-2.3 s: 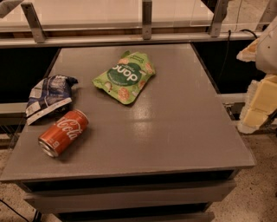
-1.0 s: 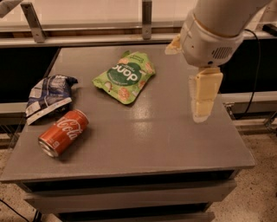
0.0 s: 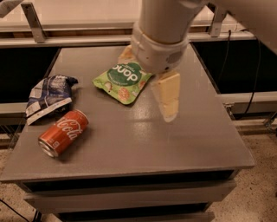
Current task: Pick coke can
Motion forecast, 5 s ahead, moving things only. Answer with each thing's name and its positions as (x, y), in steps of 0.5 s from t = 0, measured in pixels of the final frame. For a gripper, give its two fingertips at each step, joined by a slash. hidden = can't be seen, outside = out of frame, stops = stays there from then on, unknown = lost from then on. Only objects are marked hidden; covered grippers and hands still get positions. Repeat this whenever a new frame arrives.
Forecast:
red coke can: (64, 133) (64, 133) (64, 133) (64, 133) (64, 133) (64, 133) (64, 133) (66, 134) (66, 130) (68, 127) (69, 118)
robot gripper with yellow fingers: (169, 119)/(119, 61) (129, 121)/(59, 79) (100, 125)/(23, 101) (94, 128)/(23, 108) (93, 129)/(31, 111) (94, 130)/(42, 111) (90, 131)/(60, 117) (90, 131)/(65, 117) (91, 128)/(67, 113) (93, 125)/(69, 111) (92, 112)/(65, 102)

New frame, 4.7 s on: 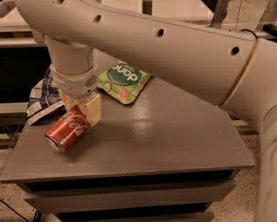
red coke can: (69, 127) (69, 114) (69, 109) (73, 107) (85, 104) (96, 99) (102, 97) (106, 101) (111, 100) (115, 97) (119, 94)
robot gripper with yellow fingers: (93, 124)/(69, 110) (92, 106)/(63, 98) (91, 99)/(59, 94) (93, 97)/(61, 93) (104, 95)/(71, 91) (115, 88)/(81, 83) (121, 85)/(85, 81) (123, 89)/(89, 86) (127, 86)/(95, 84) (131, 82)/(101, 79) (135, 78)/(107, 76)

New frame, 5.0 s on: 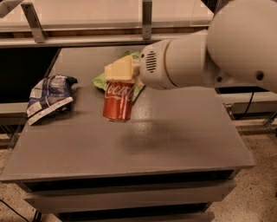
red coke can: (119, 94) (130, 88) (133, 86) (134, 86) (136, 88) (135, 89) (133, 90) (133, 97) (132, 104) (134, 112) (136, 116)
robot gripper with yellow fingers: (135, 78)/(107, 76) (136, 69)/(118, 68) (137, 65)/(120, 67) (138, 64)/(121, 69) (139, 64)/(123, 76) (138, 64)/(121, 82) (137, 65)/(119, 85) (136, 72)/(120, 93) (135, 80)/(121, 101) (137, 88)/(123, 110) (145, 86)/(126, 126)

